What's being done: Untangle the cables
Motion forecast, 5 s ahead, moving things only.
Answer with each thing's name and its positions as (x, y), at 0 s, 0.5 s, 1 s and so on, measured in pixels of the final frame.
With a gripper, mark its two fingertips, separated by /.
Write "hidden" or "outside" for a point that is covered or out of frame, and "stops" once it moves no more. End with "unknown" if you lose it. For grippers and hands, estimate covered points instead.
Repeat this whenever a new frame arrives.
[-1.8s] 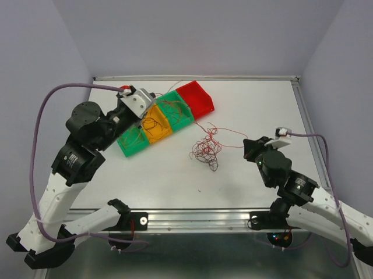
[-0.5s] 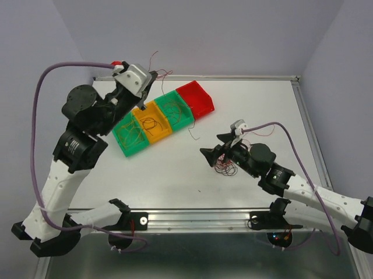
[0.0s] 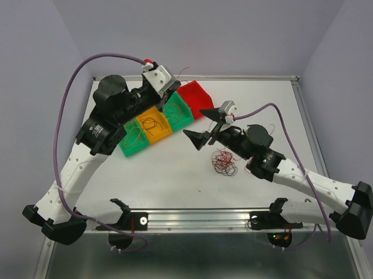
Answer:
short red cable: (185, 92) (190, 100) (201, 116) (196, 110) (199, 86) (196, 70) (196, 77) (197, 95) (198, 101) (197, 107) (194, 107)
robot's left gripper: (181, 83)/(181, 83) (192, 94)/(192, 94) (195, 98)/(195, 98) (191, 94)/(194, 97) (161, 79)/(180, 94) (153, 93)/(171, 106) stops
robot's right gripper: (184, 128)/(199, 110) (192, 104)/(204, 92) (189, 103)/(197, 94) (193, 97)/(193, 97) (194, 70)/(194, 70) (193, 55)/(193, 55) (192, 66)/(192, 66) (190, 80)/(190, 80) (192, 85)/(192, 85) (191, 96)/(194, 96) (191, 83)/(198, 82)

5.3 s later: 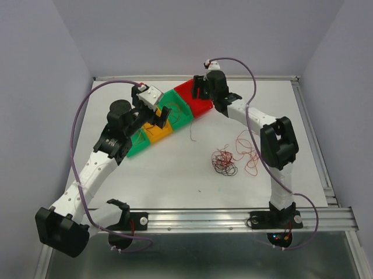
short red cable: (194, 107) (194, 107) (194, 107) (195, 106) (196, 102) (196, 99) stops
robot's left gripper: (153, 95)/(171, 109) (153, 95)/(171, 109) (154, 95)/(171, 109) (154, 96)/(172, 109) (154, 96)/(172, 110) (156, 97)/(173, 111) (156, 98)/(173, 111) (157, 98)/(174, 112) (161, 100)/(176, 115) (171, 110)/(184, 126) (174, 113)/(186, 129)
robot's right gripper: (190, 91)/(202, 90) (188, 126)/(196, 125) (190, 126)/(194, 125) (193, 123)/(193, 123) (194, 103)/(194, 103) (192, 96)/(192, 96) (190, 99)/(190, 99) (191, 96)/(197, 95) (211, 116)/(222, 115) (235, 141)/(252, 145) (247, 148)/(265, 157)

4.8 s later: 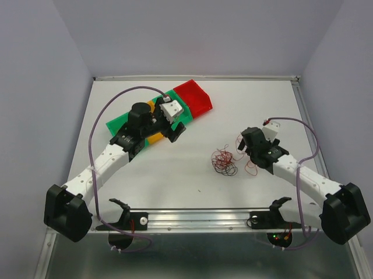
orange cable: (251, 152) (252, 153) (251, 132) (246, 94) (230, 75) (218, 70) (200, 75) (183, 80) (173, 94) (172, 107) (173, 110)
long red cable: (223, 158) (223, 158) (228, 153) (241, 144) (248, 141) stops
dark brown cable: (225, 166) (225, 166) (227, 163) (234, 153) (238, 146) (238, 146) (238, 146) (238, 146) (238, 146) hidden hidden
robot's left gripper: (173, 112)/(186, 128) (175, 114)/(187, 130) (176, 114)/(187, 131) (179, 118)/(190, 136) (179, 118)/(191, 136) (176, 111)/(189, 129) (135, 97)/(157, 106) (123, 99)/(146, 104) (124, 99)/(146, 104) (125, 100)/(147, 105) (126, 100)/(149, 106)
robot's right gripper: (246, 144)/(263, 151) (248, 154)/(262, 160) (257, 133)/(257, 133) (258, 81)/(258, 81) (240, 56)/(240, 56) (227, 60)/(227, 60) (204, 67)/(204, 67) (187, 69)/(187, 69) (171, 84)/(171, 84) (172, 109)/(172, 109) (174, 111)/(177, 110)

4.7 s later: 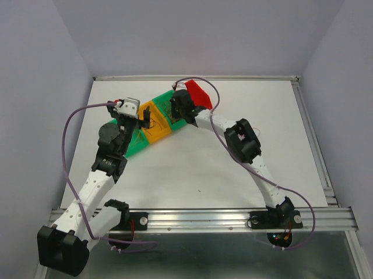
long red cable: (248, 141) (248, 141) (248, 141) (248, 141) (248, 141) (249, 137) (253, 123) (253, 111) (251, 110) stops
dark brown cable: hidden hidden hidden (238, 146) (238, 146) (239, 144) (242, 137) (241, 132) (243, 132) (244, 132) (232, 135)
robot's left gripper: (126, 100)/(148, 106) (127, 100)/(149, 107) (133, 101)/(154, 109) (150, 105)/(167, 118) (160, 110)/(175, 125) (161, 111)/(176, 126) (195, 113)/(205, 130) (215, 107)/(223, 125) (233, 121)/(236, 138) (242, 130)/(242, 130) (223, 146)/(223, 146)
robot's right gripper: (173, 111)/(173, 111) (173, 104)/(177, 103) (179, 99)/(194, 96) (243, 125)/(260, 129) (254, 135)/(270, 142) (255, 129)/(255, 129) (264, 91)/(264, 91) (264, 74)/(264, 74) (261, 70)/(261, 70) (262, 66)/(262, 66) (286, 34)/(286, 34)

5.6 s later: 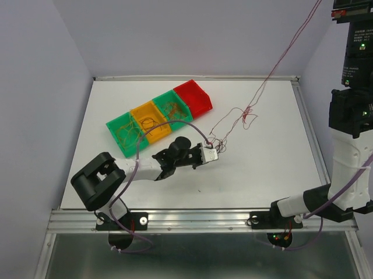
long red cable: (259, 92) (256, 119) (210, 155) (199, 148) (145, 121) (164, 134) (199, 161) (198, 164) (195, 166) (186, 161) (176, 154)
dark brown cable: (219, 145) (213, 139) (189, 155) (176, 139) (134, 114) (150, 126) (176, 148) (178, 152) (175, 151) (171, 146) (142, 123)
robot's left gripper: (211, 156)/(211, 156) (206, 147)/(206, 147) (182, 154)/(182, 154) (175, 149)/(175, 149) (123, 115)/(123, 115) (145, 121)/(145, 121) (180, 143)/(180, 143) (179, 143)/(179, 143) (174, 144)/(174, 144) (170, 139)/(170, 139) (135, 112)/(135, 112)
robot's right gripper: outside (305, 44)/(305, 44) (242, 116)/(257, 121) (220, 142)/(228, 133) (240, 127)/(256, 132) (222, 135)/(232, 128) (194, 165)/(190, 145) (186, 174)/(181, 155) (182, 171)/(179, 151) (177, 164)/(177, 159) (183, 163)/(185, 158)

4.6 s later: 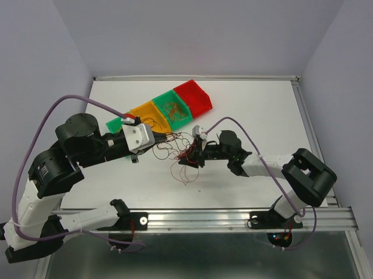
long red cable: (183, 160) (174, 153) (178, 143) (194, 141) (209, 149) (194, 169) (171, 156) (168, 163) (173, 163) (172, 161) (199, 152)
dark brown cable: (170, 145) (135, 117) (115, 111) (107, 112) (93, 113) (107, 113) (140, 114) (143, 116) (151, 118) (150, 117) (117, 106)
robot's left gripper: (167, 137)/(167, 137) (119, 105)/(119, 105) (98, 98)/(98, 98) (89, 98)/(89, 98) (59, 103)/(59, 103) (89, 103)/(89, 103) (128, 104)/(128, 104) (134, 107)/(134, 107) (145, 109)/(145, 109) (143, 108)/(143, 108) (109, 100)/(109, 100)
robot's right gripper: (177, 163)/(178, 159) (187, 163)/(188, 159) (205, 152)/(205, 152) (244, 140)/(246, 140) (277, 144)/(277, 144) (247, 141)/(263, 145) (206, 150)/(225, 147) (192, 146)/(204, 131) (170, 143)/(174, 122) (177, 127)/(177, 127) (248, 136)/(248, 136)

